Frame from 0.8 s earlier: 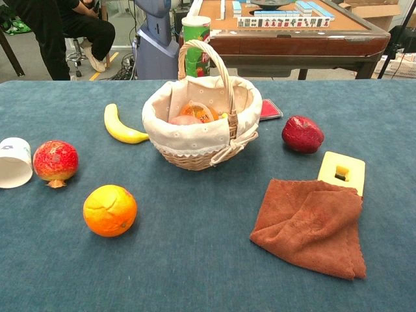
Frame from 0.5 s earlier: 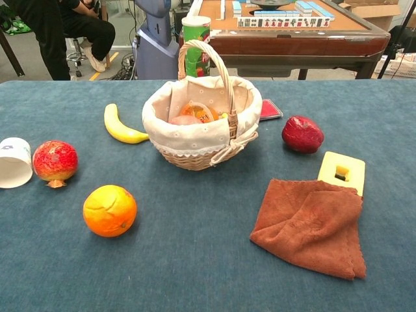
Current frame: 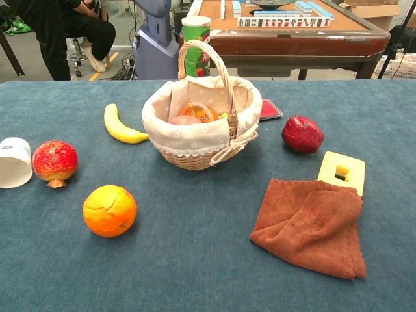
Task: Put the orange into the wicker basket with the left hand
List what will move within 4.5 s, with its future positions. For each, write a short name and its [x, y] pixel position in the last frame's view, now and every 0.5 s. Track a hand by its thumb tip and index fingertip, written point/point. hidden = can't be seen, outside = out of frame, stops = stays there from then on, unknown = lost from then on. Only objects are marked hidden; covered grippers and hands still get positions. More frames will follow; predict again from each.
orange: [110, 211] [110, 211] [110, 211] [109, 212] [113, 190] [130, 106] [157, 76] [175, 103] [178, 111] [178, 111]
left robot hand: outside [0, 159]/[47, 105] [44, 202]/[105, 154] [79, 231]/[137, 193] [98, 213]/[139, 179] [123, 130]/[152, 88] [154, 99]/[177, 54] [151, 99]/[179, 24] [66, 115]/[96, 39] outside

